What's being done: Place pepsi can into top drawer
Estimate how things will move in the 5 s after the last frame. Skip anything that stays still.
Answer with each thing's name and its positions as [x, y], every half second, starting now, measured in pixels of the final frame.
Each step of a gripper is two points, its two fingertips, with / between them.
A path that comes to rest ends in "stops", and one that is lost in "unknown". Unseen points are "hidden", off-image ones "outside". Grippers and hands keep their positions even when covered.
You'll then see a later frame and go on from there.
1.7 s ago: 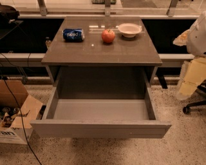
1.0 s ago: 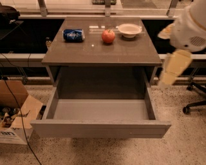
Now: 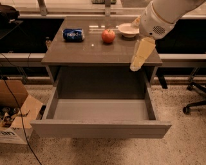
robot gripper with yellow fingers: [134, 69]/[132, 25] [119, 65]/[119, 24] [107, 61]/[108, 23] [97, 56]/[99, 22] [93, 53]/[96, 22] [89, 52]/[92, 23] [83, 52]/[88, 24] [77, 49]/[84, 21] [72, 47]/[80, 20] [70, 47]/[78, 21] [69, 48]/[76, 25]

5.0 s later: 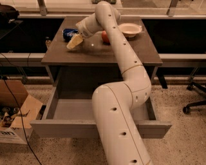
blue pepsi can: [73, 35] [72, 37] [71, 37] [70, 37] [70, 38] [71, 38] [71, 38] [71, 38] [70, 39] stops
robot gripper with yellow fingers: [69, 48]/[76, 25] [70, 41]/[74, 28] [70, 38]/[72, 29] [70, 36]/[72, 29] [70, 35]/[71, 29] [69, 41]/[72, 23] [69, 45]/[74, 20] [68, 49]/[74, 19] [67, 48]/[71, 26] [66, 44]/[69, 31] [67, 43]/[68, 32]

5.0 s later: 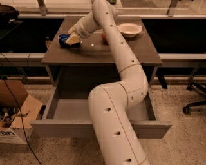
blue pepsi can: [70, 40] [72, 40] [74, 40] [78, 38] [84, 36] [91, 37] [95, 47] [95, 48] [94, 45] [95, 48] [95, 48]
red apple: [108, 36] [108, 36] [108, 36] [108, 36] [108, 36] [109, 35] [112, 31] [112, 32] [112, 34] [106, 37] [98, 35]
robot gripper with yellow fingers: [67, 43]/[68, 32] [69, 41]/[69, 31] [70, 41]/[70, 31] [75, 38]/[75, 29] [80, 34]/[80, 27] [86, 30]/[86, 26] [90, 31]/[89, 27] [90, 30]/[89, 27] [88, 30]/[87, 27] [88, 40]/[90, 18] [93, 44]/[96, 15]

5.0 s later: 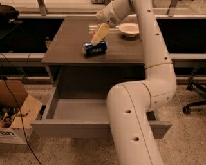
blue pepsi can: [95, 48] [94, 46] [94, 47] [95, 48] [96, 48] [98, 46] [100, 43] [105, 38] [106, 40] [104, 51] [104, 70]
red apple: [98, 35] [103, 35] [102, 34] hidden hidden [103, 36] stops
robot gripper with yellow fingers: [93, 44]/[96, 15] [95, 49]/[95, 21] [94, 53]/[92, 27] [94, 57]/[92, 36] [96, 56]/[95, 39] [98, 52]/[99, 39] [100, 49]/[102, 36] [105, 46]/[108, 31] [106, 49]/[108, 33] [104, 59]/[107, 44] [104, 78]/[106, 63]

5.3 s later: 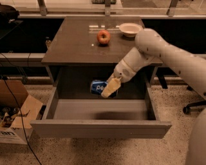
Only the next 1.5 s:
blue pepsi can: [104, 89] [108, 100] [111, 102] [112, 102]
robot gripper with yellow fingers: [104, 96]/[106, 82] [107, 106]/[110, 95] [109, 108]/[113, 97] [109, 108]/[113, 98]

